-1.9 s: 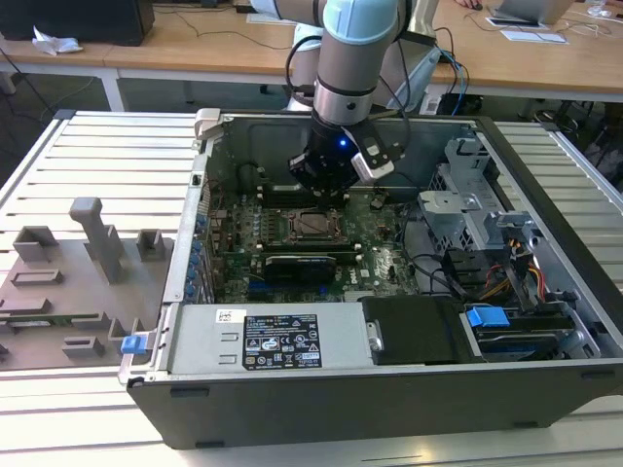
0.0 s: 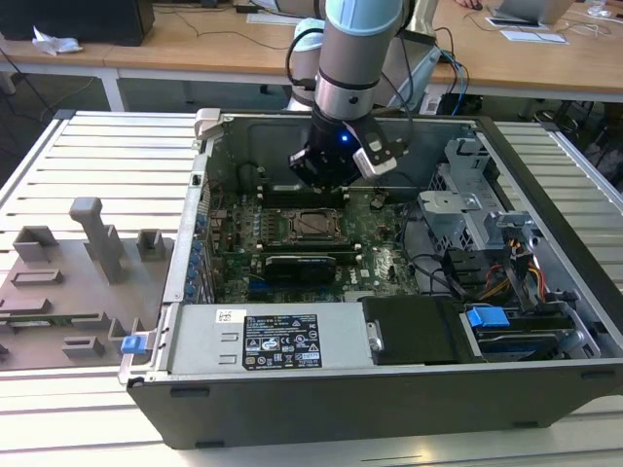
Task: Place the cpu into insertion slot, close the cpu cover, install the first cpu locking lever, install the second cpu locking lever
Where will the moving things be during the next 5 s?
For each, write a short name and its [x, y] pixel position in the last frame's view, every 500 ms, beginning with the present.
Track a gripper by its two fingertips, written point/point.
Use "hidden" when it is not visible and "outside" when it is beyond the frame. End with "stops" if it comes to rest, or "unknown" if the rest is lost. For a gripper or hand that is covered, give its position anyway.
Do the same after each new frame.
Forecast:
gripper: [323, 202]/[323, 202] [323, 214]/[323, 214] [323, 218]/[322, 218] [325, 203]/[324, 203] [326, 195]/[325, 195] [326, 195]/[325, 195] [326, 195]/[325, 195] [326, 204]/[326, 204] [326, 221]/[326, 221] [324, 227]/[324, 227] [318, 229]/[318, 229]

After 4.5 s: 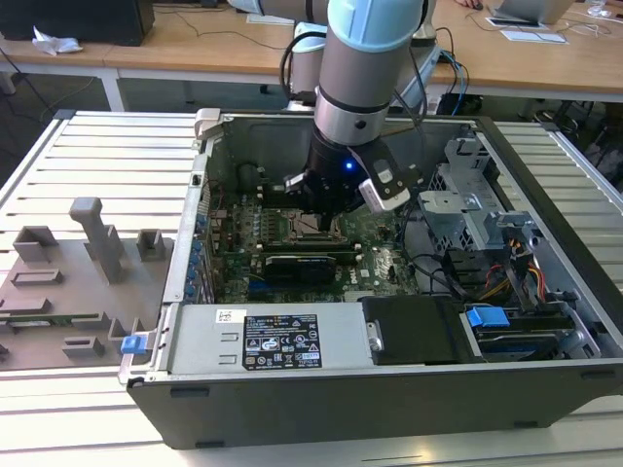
gripper: [324, 227]/[324, 227] [318, 229]/[318, 229] [310, 235]/[310, 235] [298, 241]/[298, 241] [288, 242]/[288, 242] [284, 239]/[284, 239] [284, 237]/[283, 237] [285, 238]/[285, 238] [285, 239]/[285, 239] [285, 240]/[285, 240] [285, 235]/[285, 235]

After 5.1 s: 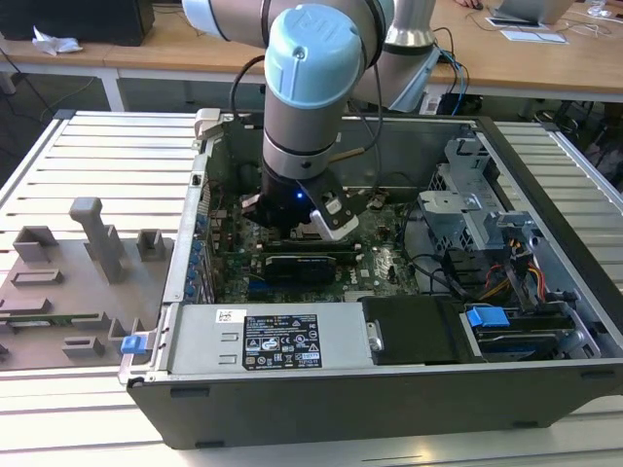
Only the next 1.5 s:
gripper: [286, 233]/[286, 234] [305, 231]/[305, 231] [314, 231]/[314, 231] [317, 232]/[316, 232]

